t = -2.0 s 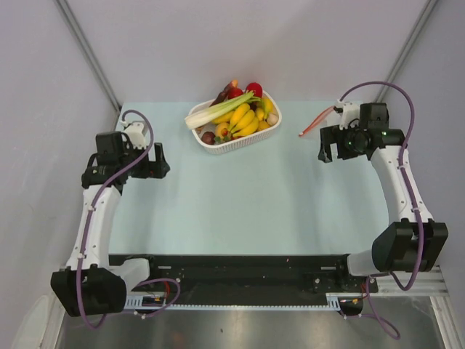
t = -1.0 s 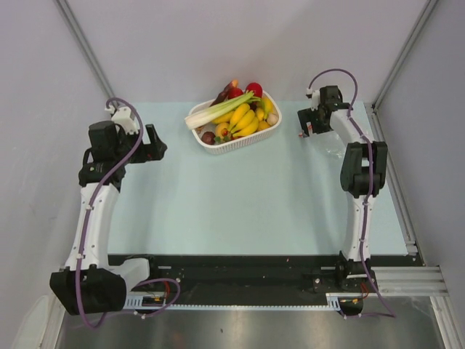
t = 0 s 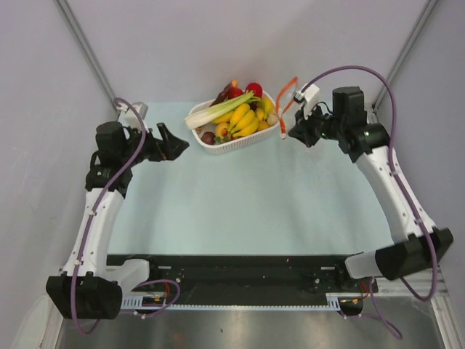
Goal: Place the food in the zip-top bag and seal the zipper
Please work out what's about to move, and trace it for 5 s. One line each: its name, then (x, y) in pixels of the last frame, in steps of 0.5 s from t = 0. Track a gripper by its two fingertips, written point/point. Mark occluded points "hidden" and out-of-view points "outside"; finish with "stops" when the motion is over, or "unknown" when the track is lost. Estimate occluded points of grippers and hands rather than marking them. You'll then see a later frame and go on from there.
clear zip-top bag with orange zipper: (299, 120) (255, 152) (257, 158) (257, 160) (246, 160) (249, 155) (251, 157) (253, 163) (262, 162) (279, 157) (283, 155)
robot's left gripper: (168, 143)/(187, 143) (213, 138)/(223, 140) (228, 166)/(236, 163) (222, 160)/(233, 156) (234, 163)/(238, 161) (237, 151)/(237, 151) (243, 164)/(243, 164) (249, 156)/(249, 156) (250, 154)/(250, 154) (228, 101)/(252, 108) (212, 82)/(231, 92)
robot's right gripper: (291, 133)/(291, 133) (250, 170)/(250, 170) (253, 176)/(253, 176) (258, 173)/(258, 173) (244, 178)/(245, 177) (253, 170)/(271, 152) (259, 158)/(278, 148) (255, 158)/(272, 153) (278, 155)/(278, 155) (286, 150)/(286, 150) (289, 147)/(289, 147)

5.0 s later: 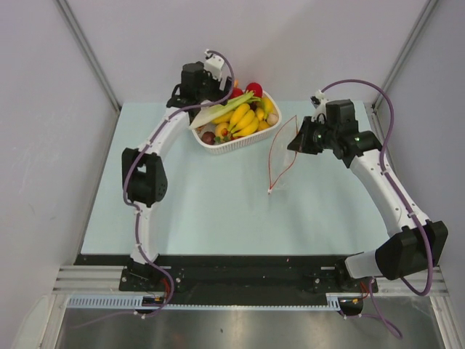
clear zip-top bag with orange zipper: (283, 155) (283, 155) (283, 156) (282, 156) (275, 151) (267, 149) (262, 152) (262, 155) (263, 164) (262, 172) (263, 176)
dark red and orange meat slab: (224, 94) (224, 94) (224, 94) (207, 83) (201, 77) (233, 110) (264, 126) (264, 130) (263, 158) (262, 173) (262, 177)
robot's left gripper: (212, 82)/(231, 92) (220, 84)/(233, 94) (226, 89)/(228, 91) (218, 70)/(218, 70) (199, 44)/(199, 44) (222, 89)/(222, 89) (262, 108)/(262, 108) (267, 111)/(267, 111) (263, 140)/(263, 140) (266, 153)/(266, 153) (269, 159)/(269, 159)
robot's right gripper: (289, 147)/(289, 147) (289, 148)/(289, 148) (289, 148)/(289, 148) (288, 149)/(288, 149) (283, 143)/(283, 143) (275, 142)/(275, 142) (269, 143)/(269, 143) (271, 142)/(271, 142) (271, 147)/(271, 147) (280, 145)/(291, 154) (283, 141)/(292, 144)

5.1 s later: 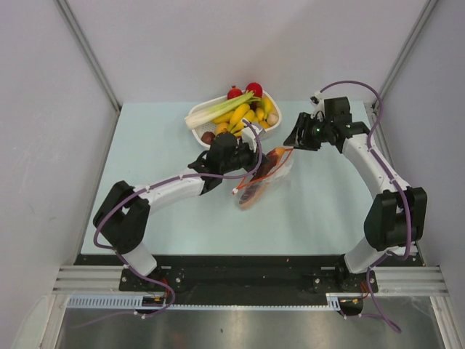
clear zip-top bag with orange zipper: (264, 176) (265, 177) (265, 177) (263, 176) (260, 171) (266, 173) (269, 177) (272, 181) (276, 177) (271, 170) (274, 177)
dark red and orange meat slab: (262, 177) (262, 178) (263, 179) (265, 177) (265, 172) (270, 175) (274, 182) (278, 189) (283, 180) (279, 172) (280, 180)
robot's left gripper: (269, 159)/(269, 159) (270, 160)/(270, 160) (270, 160)/(270, 160) (275, 164)/(275, 164) (274, 163)/(274, 163) (262, 171)/(272, 185) (276, 167)/(279, 170) (278, 175)/(279, 176) (276, 174)/(281, 181) (265, 163)/(274, 176) (229, 178)/(239, 200)
robot's right gripper: (285, 143)/(294, 146) (287, 147)/(301, 152) (287, 154)/(297, 157) (289, 154)/(289, 154) (286, 153)/(286, 153) (291, 151)/(291, 151) (286, 151)/(286, 151) (289, 152)/(289, 152) (283, 152)/(283, 152) stops

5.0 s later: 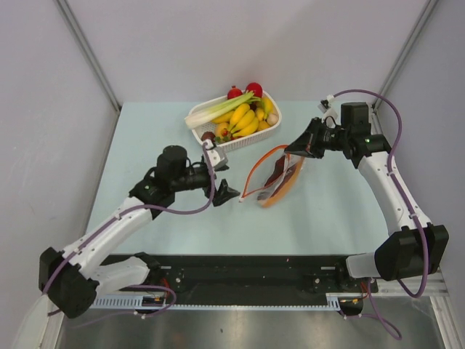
clear zip-top bag with orange zipper: (274, 177) (274, 177) (276, 176) (273, 174) (267, 174) (263, 184) (264, 191) (263, 190) (262, 189) (262, 185) (261, 182)
dark red and orange meat slab: (280, 180) (280, 180) (279, 180) (273, 179) (265, 180) (264, 188) (268, 192) (268, 191) (267, 190) (267, 185) (266, 181)
robot's left gripper: (229, 169)/(240, 192) (235, 188)/(244, 205) (251, 189)/(251, 190) (247, 159)/(247, 159) (247, 179)/(247, 179) (234, 194)/(234, 195) (234, 172)/(238, 180) (264, 179)/(267, 184) (274, 170)/(279, 183) (270, 164)/(281, 186) (267, 161)/(278, 182)
robot's right gripper: (286, 150)/(286, 150) (285, 151)/(285, 151) (286, 152)/(286, 152) (300, 153)/(300, 153) (288, 159)/(288, 159) (281, 159)/(281, 159) (276, 161)/(276, 161) stops

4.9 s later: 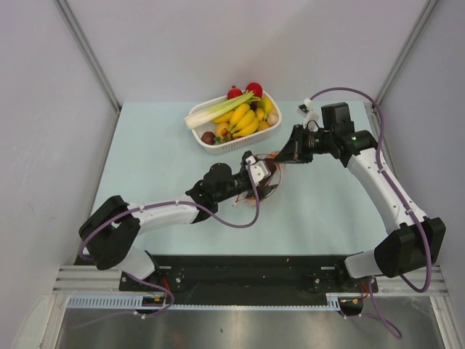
clear zip-top bag with orange zipper: (260, 182) (264, 182) (270, 183) (267, 187) (265, 186) (273, 189) (283, 201) (301, 204) (302, 197) (300, 194) (295, 193)
dark red and orange meat slab: (265, 180) (270, 182) (274, 186) (266, 190) (252, 184) (265, 179) (283, 192) (286, 206) (285, 199) (283, 197) (278, 198)
robot's left gripper: (267, 162)/(278, 184) (272, 156)/(283, 177) (279, 172)/(280, 174) (269, 173)/(269, 173) (247, 167)/(247, 167) (262, 163)/(262, 163) (273, 175)/(273, 175) (264, 198)/(269, 207) (252, 196)/(257, 216) (245, 202)/(250, 221) (260, 203)/(261, 204)
robot's right gripper: (274, 160)/(274, 160) (273, 160)/(273, 160) (278, 158)/(278, 158) (283, 159)/(283, 159) (291, 161)/(291, 161) (283, 159)/(283, 159) (292, 171)/(292, 171) (295, 163)/(295, 163) (292, 161)/(292, 161) (289, 162)/(289, 162) (288, 162)/(288, 162)

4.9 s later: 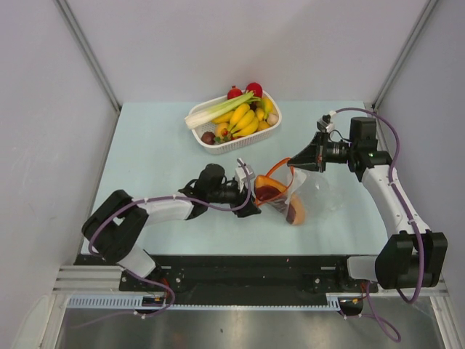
clear zip-top bag with orange zipper: (299, 193) (272, 189) (263, 189) (263, 189) (262, 186) (264, 186) stops
dark red and orange meat slab: (282, 198) (258, 196) (257, 198) (266, 199) stops
robot's left gripper: (256, 201)/(261, 211) (253, 184)/(253, 184) (231, 179)/(231, 179) (223, 172)/(232, 187) (197, 127)/(216, 138) (210, 118)/(226, 124) (241, 87)/(257, 99) (237, 95)/(253, 107) (216, 98)/(229, 111) (227, 113)/(241, 125) (238, 119)/(243, 122)
robot's right gripper: (288, 163)/(288, 163) (292, 161)/(292, 161) (303, 166)/(303, 166) (297, 176)/(297, 176) (290, 170)/(290, 170) (295, 168)/(295, 168) (301, 169)/(301, 169) stops

